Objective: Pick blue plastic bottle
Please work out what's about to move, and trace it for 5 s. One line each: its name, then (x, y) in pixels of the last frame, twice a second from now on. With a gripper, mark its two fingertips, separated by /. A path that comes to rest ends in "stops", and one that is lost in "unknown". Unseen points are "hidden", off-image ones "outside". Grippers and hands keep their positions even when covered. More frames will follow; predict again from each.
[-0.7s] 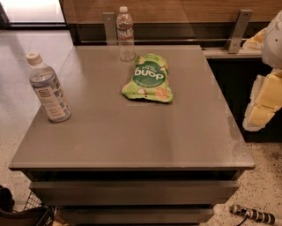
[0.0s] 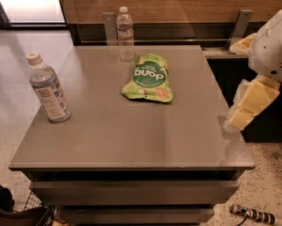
blue plastic bottle with white label: (50, 90) (50, 90) (50, 90) (50, 90) (50, 90) (50, 90) (50, 90) (50, 90) (48, 91) (46, 92) (44, 94)
robot gripper: (229, 128)/(232, 49) (192, 121)/(201, 46) (154, 113)/(170, 44) (129, 108)/(149, 42) (117, 113)/(137, 47) (87, 113)/(110, 48) (68, 114)/(93, 54) (54, 116)/(81, 63) (41, 112)/(65, 73) (33, 107)/(52, 81) (31, 107)/(48, 82)

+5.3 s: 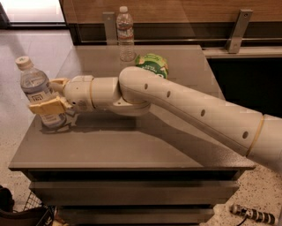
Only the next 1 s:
blue plastic bottle with white label: (42, 95) (39, 89) (30, 73)
robot gripper: (29, 107)/(45, 83) (25, 102)/(42, 77) (18, 90)/(35, 62)

